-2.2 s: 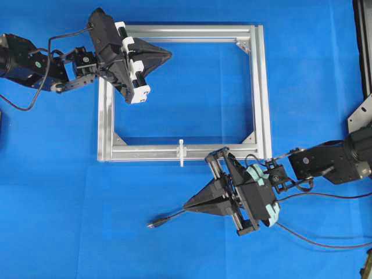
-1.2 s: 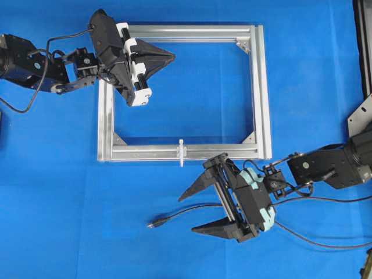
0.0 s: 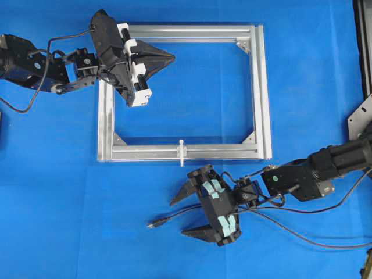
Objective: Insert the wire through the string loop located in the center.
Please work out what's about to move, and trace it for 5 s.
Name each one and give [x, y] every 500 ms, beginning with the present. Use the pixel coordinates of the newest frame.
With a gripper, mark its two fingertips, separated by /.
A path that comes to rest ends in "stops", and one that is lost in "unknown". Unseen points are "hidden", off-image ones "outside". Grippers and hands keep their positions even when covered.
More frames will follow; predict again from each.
black wire with plug: [263, 216] [263, 216] [262, 217] [261, 216] [261, 213] [261, 213] [261, 213] [261, 213] [268, 209] [278, 203] [288, 196]
robot's right gripper: [182, 239]/[170, 204] [178, 228]/[173, 213] [175, 222]/[174, 221] [173, 222]/[173, 221] [176, 219]/[176, 218] [177, 219]/[176, 218] [176, 219]/[176, 218] [177, 219]/[176, 218] [177, 219]/[176, 218] [202, 211]/[202, 210] [219, 202]/[218, 201]

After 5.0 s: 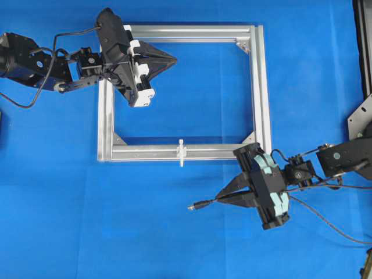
black wire with plug: [289, 196] [285, 176] [285, 163] [285, 162] [285, 162] [285, 162] [285, 162] [283, 163] [273, 167] [267, 170] [266, 170]
robot's left gripper: [173, 63]/[174, 65] [173, 63]/[173, 65] [172, 63]/[173, 66] [172, 63]/[173, 66] [172, 63]/[173, 66] [172, 63]/[173, 66] [172, 63]/[173, 66] [172, 63]/[173, 66] [172, 63]/[173, 66] [172, 63]/[173, 66] [167, 83]/[167, 86]
robot's right gripper: [218, 201]/[218, 200] [213, 170]/[213, 169] [215, 152]/[215, 151] [215, 151]/[215, 150] [214, 151]/[214, 150] [214, 151]/[214, 150] [214, 151]/[214, 150] [212, 151]/[212, 150] [194, 155]/[193, 154] [181, 156]/[181, 154] [181, 156]/[181, 154]

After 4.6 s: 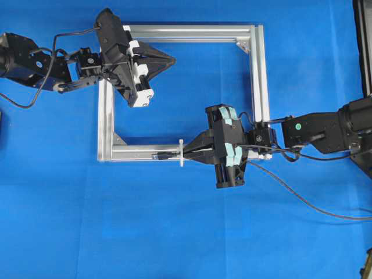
robot's left gripper: [172, 63]/[173, 65] [165, 97]/[166, 100] [157, 145]/[157, 148] [155, 149]/[155, 153] [159, 132]/[156, 172] [158, 131]/[155, 171] [161, 134]/[159, 172] [163, 133]/[161, 171] [162, 133]/[160, 171] [161, 134]/[159, 170] [160, 150]/[160, 156]

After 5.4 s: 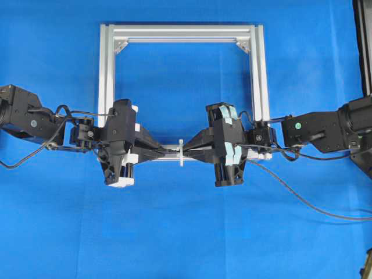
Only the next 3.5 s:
black wire with plug: [266, 169] [265, 166] [248, 178] [230, 180] [226, 183] stops
robot's left gripper: [160, 150]/[160, 155] [160, 148]/[159, 154] [128, 145]/[127, 150] [90, 140]/[89, 145] [85, 140]/[85, 145] [87, 125]/[84, 160] [88, 123]/[84, 160] [84, 120]/[79, 158]
robot's right gripper: [182, 157]/[181, 153] [183, 178]/[180, 139] [185, 178]/[182, 139] [185, 177]/[182, 138] [185, 177]/[182, 138] [185, 177]/[182, 138] [186, 174]/[184, 133] [190, 171]/[187, 129]

